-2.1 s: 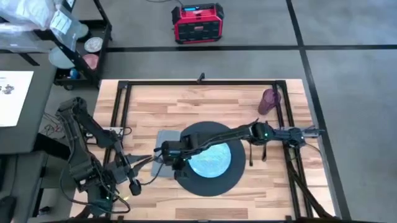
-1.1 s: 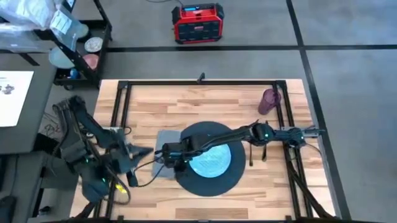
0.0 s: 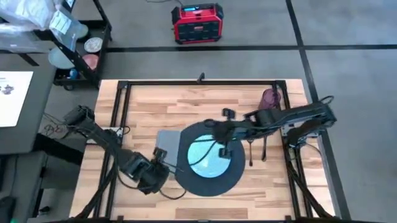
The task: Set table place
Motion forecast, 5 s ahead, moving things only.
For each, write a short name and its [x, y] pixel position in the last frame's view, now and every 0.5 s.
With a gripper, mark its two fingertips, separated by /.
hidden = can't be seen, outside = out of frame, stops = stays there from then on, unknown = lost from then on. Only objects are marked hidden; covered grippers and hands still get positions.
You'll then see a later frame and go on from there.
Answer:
right gripper: [211, 131]/[211, 141] [220, 127]/[220, 136] [230, 124]/[229, 132] [237, 121]/[236, 127] [238, 119]/[236, 125] stops

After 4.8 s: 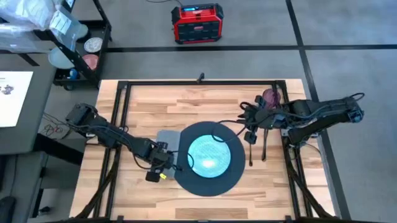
dark metal fork: [170, 162] [169, 156] [169, 152] [169, 151] [169, 150] [169, 149] stops
gray folded napkin: [166, 154] [167, 150] [167, 145] stops
left gripper: [171, 162]/[171, 164] [170, 156]/[170, 159] [170, 151]/[170, 154] [172, 146]/[171, 153] [174, 138]/[172, 147] [174, 140]/[172, 149] [172, 142]/[171, 150] [174, 145]/[172, 151] [173, 147]/[172, 151] [169, 147]/[169, 151] [169, 147]/[169, 151]

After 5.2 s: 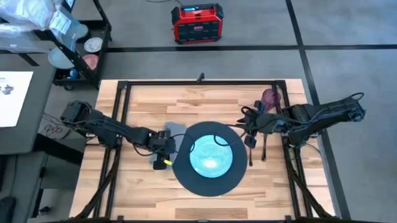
dark metal fork: [168, 146] [167, 144] [163, 143] [160, 142] [159, 142] [163, 145] [164, 145] [164, 145] [164, 145] [165, 146] [167, 147]
gray folded napkin: [168, 146] [166, 145] [164, 144] [161, 142] [161, 142] [165, 146] [166, 147] [166, 147] [166, 147] [167, 148] [169, 150]
left gripper: [169, 147]/[169, 151] [166, 149]/[165, 151] [161, 148]/[160, 151] [158, 149]/[158, 151] [153, 151]/[153, 153] [161, 158]/[160, 160] [162, 159]/[162, 162] [160, 157]/[159, 159] [158, 154]/[157, 157] [161, 157]/[160, 160] [165, 161]/[164, 164]

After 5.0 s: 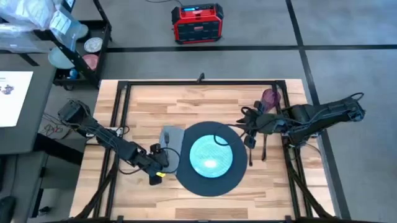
left gripper: [165, 161]/[164, 164] [165, 161]/[164, 164] [164, 160]/[164, 164] [163, 157]/[162, 162] [163, 157]/[162, 162] [166, 162]/[164, 166] [166, 157]/[164, 164] [166, 150]/[165, 157] [168, 144]/[166, 153] stops
right gripper: [237, 121]/[236, 126] [237, 121]/[235, 127] [236, 121]/[235, 127] [234, 125]/[234, 130] [232, 128]/[232, 132] stops

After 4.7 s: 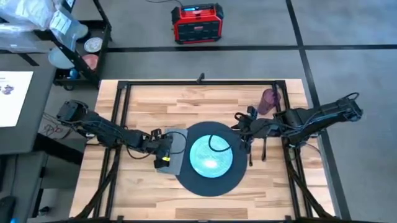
left gripper: [169, 143]/[166, 151] [169, 143]/[167, 150] [170, 144]/[169, 149] [171, 144]/[169, 148] [171, 144]/[169, 148] [171, 144]/[169, 148] [168, 147]/[167, 151] [166, 151]/[165, 154] [164, 154]/[163, 158] [166, 159]/[165, 162] [167, 160]/[167, 164]
right gripper: [231, 127]/[231, 131] [231, 127]/[231, 131] [231, 127]/[231, 131] [231, 127]/[231, 131] [231, 127]/[231, 131] [231, 127]/[231, 131] [230, 131]/[230, 135] [229, 136]/[229, 140] [228, 139]/[228, 144] stops

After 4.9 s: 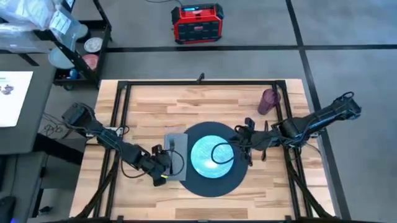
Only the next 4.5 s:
left gripper: [167, 162]/[166, 165] [170, 152]/[168, 158] [172, 141]/[170, 151] stops
right gripper: [229, 139]/[229, 144] [234, 144]/[236, 150] [239, 150]/[243, 156] [245, 152]/[252, 157] [247, 153]/[254, 156] [247, 153]/[253, 156] [249, 154]/[253, 156] [250, 154]/[252, 155] [246, 153]/[251, 154] [228, 150]/[233, 153]

